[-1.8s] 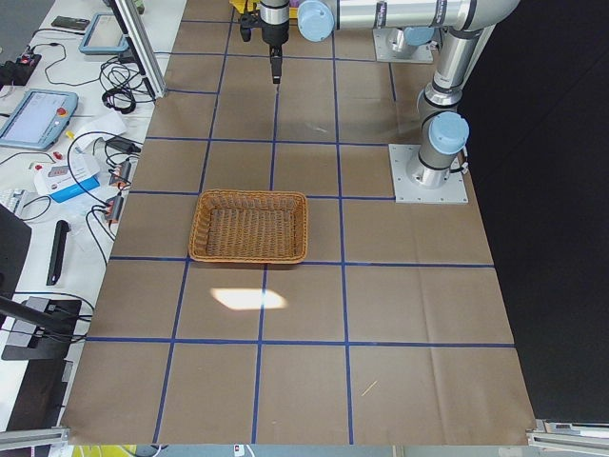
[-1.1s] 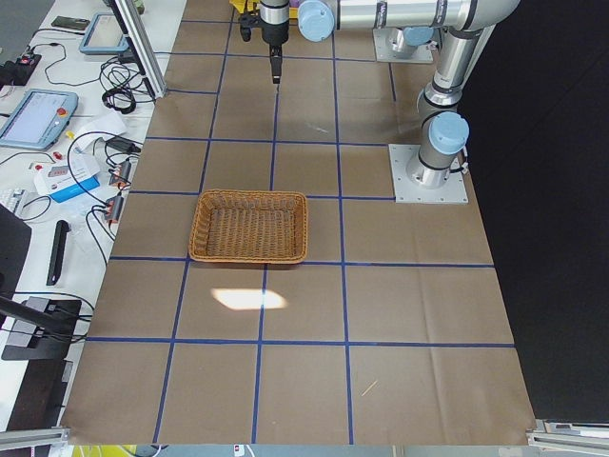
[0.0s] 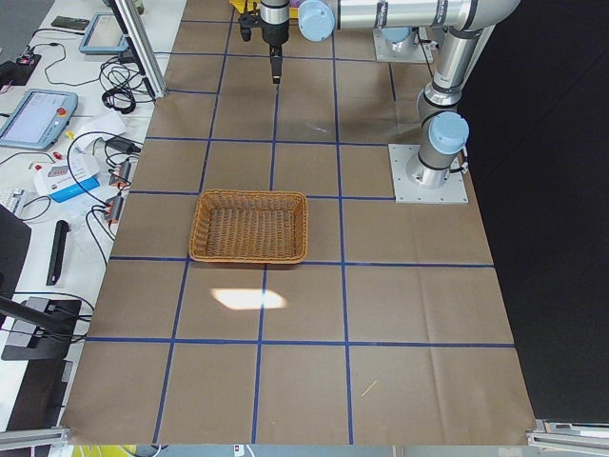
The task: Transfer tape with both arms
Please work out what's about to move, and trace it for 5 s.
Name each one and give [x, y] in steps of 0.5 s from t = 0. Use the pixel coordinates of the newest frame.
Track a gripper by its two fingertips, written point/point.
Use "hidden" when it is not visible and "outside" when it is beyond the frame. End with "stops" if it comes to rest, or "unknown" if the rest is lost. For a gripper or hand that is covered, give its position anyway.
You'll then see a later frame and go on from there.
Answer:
yellow tape roll: hidden hidden hidden hidden hidden hidden [289, 28] [292, 60] [295, 76] [299, 93] [300, 98]
left gripper: [276, 83]/[276, 78] [276, 83]/[276, 78] [275, 83]/[275, 78] [275, 83]/[275, 78] [275, 83]/[275, 78] [275, 83]/[275, 78] [275, 83]/[275, 78] [274, 85]/[274, 80] [273, 87]/[273, 81] [271, 89]/[271, 83] [279, 96]/[279, 89]
right gripper: outside outside outside outside outside outside [290, 31]/[289, 27] [293, 57]/[292, 52] outside outside outside

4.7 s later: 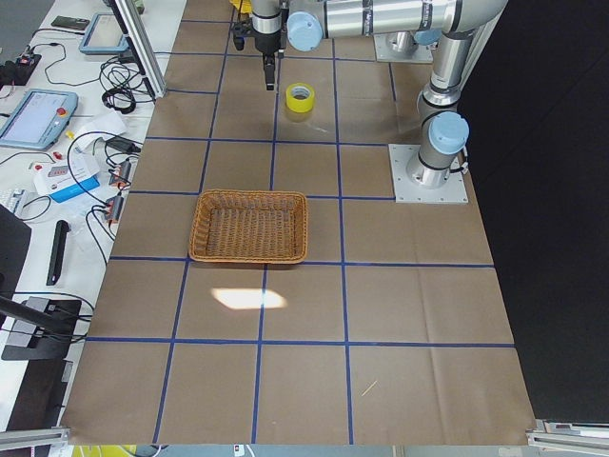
yellow tape roll: [300, 98] [300, 98] [300, 98] [288, 106] [276, 116] [263, 132] [251, 180] [240, 224] stops
left gripper: [270, 89]/[270, 84] [283, 100]/[283, 92] [296, 110]/[296, 101] [287, 119]/[287, 110] [275, 127]/[275, 120] [263, 141]/[264, 135] [251, 182]/[253, 176] [240, 216]/[243, 211] [252, 152]/[253, 145] [264, 112]/[264, 105] [274, 91]/[274, 84]

